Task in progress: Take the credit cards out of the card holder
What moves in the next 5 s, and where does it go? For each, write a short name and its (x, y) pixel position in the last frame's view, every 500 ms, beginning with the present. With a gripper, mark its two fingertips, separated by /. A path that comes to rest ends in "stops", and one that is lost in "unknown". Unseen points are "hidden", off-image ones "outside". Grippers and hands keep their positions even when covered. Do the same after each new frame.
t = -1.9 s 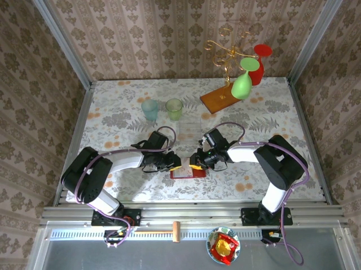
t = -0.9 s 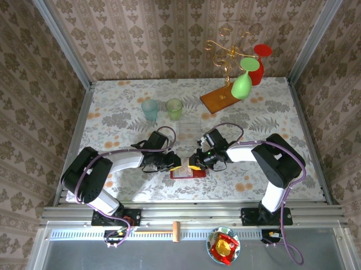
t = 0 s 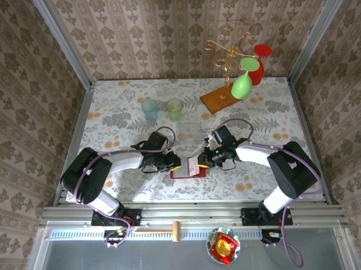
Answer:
pale pink credit card: (193, 166) (196, 160) (198, 149) (196, 138) (193, 130) (193, 134) (193, 135) (192, 134) (191, 136) stops
robot's left gripper: (178, 166)/(181, 165) (175, 160)/(179, 158) (165, 150)/(169, 148) (162, 146)/(165, 144) (160, 144)/(163, 142) (158, 141)/(161, 139) (157, 143)/(160, 140) (157, 144)/(160, 142) (156, 145)/(159, 143) (156, 145)/(159, 142) (158, 146)/(161, 144)
robot's right gripper: (197, 164)/(198, 164) (199, 157)/(200, 157) (201, 146)/(201, 146) (200, 134)/(200, 133) (194, 127)/(194, 127) (195, 132)/(195, 132) (192, 126)/(192, 126) (191, 129)/(191, 128) (192, 134)/(192, 133) (191, 137)/(191, 133) (187, 132)/(189, 127)

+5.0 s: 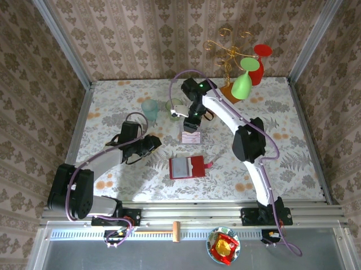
robot's left gripper: (158, 146)/(161, 144) (168, 154)/(171, 152) (172, 162)/(175, 160) (171, 164)/(175, 162) (171, 164)/(175, 162) (171, 164)/(175, 161) (171, 164)/(175, 162) (171, 164)/(174, 161) (176, 160)/(179, 158) (178, 164)/(181, 162) (176, 166)/(181, 163)
robot's right gripper: (187, 132)/(189, 127) (187, 141)/(191, 137) (188, 154)/(191, 154) (186, 160)/(190, 161) (183, 161)/(187, 163) (181, 164)/(186, 166) (183, 165)/(188, 167) stops

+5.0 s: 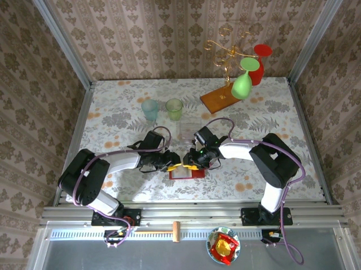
robot's left gripper: (176, 166)/(181, 163) (179, 166)/(183, 163) (187, 161)/(192, 158) (193, 161)/(198, 158) (189, 159)/(194, 156) (176, 165)/(180, 163) (170, 171)/(175, 169) stops
robot's right gripper: (184, 165)/(189, 167) (185, 164)/(190, 166) (196, 156)/(202, 158) (204, 156)/(210, 159) (201, 159)/(206, 161) (191, 163)/(196, 164) (186, 164)/(191, 166) (184, 165)/(187, 167) (183, 166)/(187, 167) (184, 166)/(188, 168) (182, 164)/(185, 166)

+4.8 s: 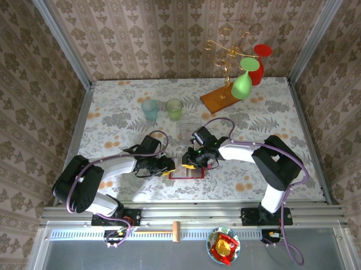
pale pink credit card: (180, 168) (181, 168) (182, 168) (184, 168) (184, 168) (184, 168) (184, 169) (186, 169) stops
robot's left gripper: (170, 171)/(175, 169) (170, 171)/(175, 169) (171, 171)/(175, 169) (170, 171)/(175, 168) (175, 164)/(177, 163) (177, 167)/(179, 166) (177, 168)/(179, 167) (177, 168)/(179, 167) (179, 166)/(181, 165) stops
robot's right gripper: (182, 164)/(186, 166) (182, 165)/(186, 167) (185, 167)/(189, 168) (187, 165)/(191, 166) (189, 166)/(193, 167) (186, 166)/(189, 167) (184, 169)/(188, 171) (186, 167)/(190, 168) (189, 166)/(193, 167) stops

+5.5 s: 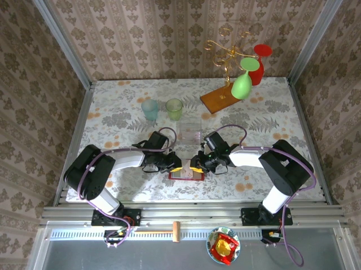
pale pink credit card: (187, 169) (187, 169) (187, 169) (187, 169) (191, 168) (194, 167) (196, 153) (195, 146) (194, 141) (193, 135) (193, 134)
robot's left gripper: (180, 168)/(182, 167) (180, 168)/(182, 167) (180, 168)/(182, 167) (180, 168)/(182, 167) (180, 168)/(182, 167) (178, 167)/(181, 166) (171, 153)/(174, 151) (165, 151)/(169, 148) (161, 150)/(165, 147) stops
robot's right gripper: (190, 167)/(194, 169) (192, 168)/(195, 170) (190, 168)/(194, 169) (190, 168)/(192, 169) (192, 167)/(193, 168) (198, 166)/(198, 166) (199, 152)/(199, 152) (197, 144)/(198, 144) (193, 129)/(193, 128) (194, 130)/(194, 129) (194, 133)/(194, 129)

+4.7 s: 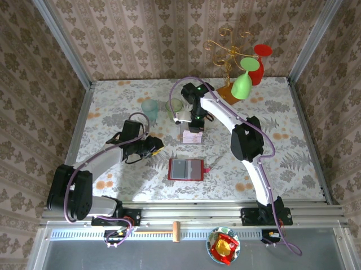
red card holder: (186, 169) (186, 169) (186, 169) (186, 169) (186, 169) (189, 167) (192, 165) stops
robot's left gripper: (160, 149)/(163, 146) (161, 152)/(165, 148) (167, 157)/(171, 154) (168, 165)/(172, 162) (168, 164)/(172, 161) (170, 164)/(174, 161) (172, 163)/(176, 160) (174, 161)/(176, 160) (177, 161)/(178, 161) stops
robot's right gripper: (194, 132)/(194, 131) (192, 132)/(193, 128) (186, 148)/(190, 146) (188, 167)/(191, 168) (194, 161)/(197, 161) (198, 159)/(200, 159) (200, 155)/(203, 155) (199, 153)/(202, 153) (190, 158)/(194, 159) (186, 163)/(191, 164) (186, 163)/(191, 164)

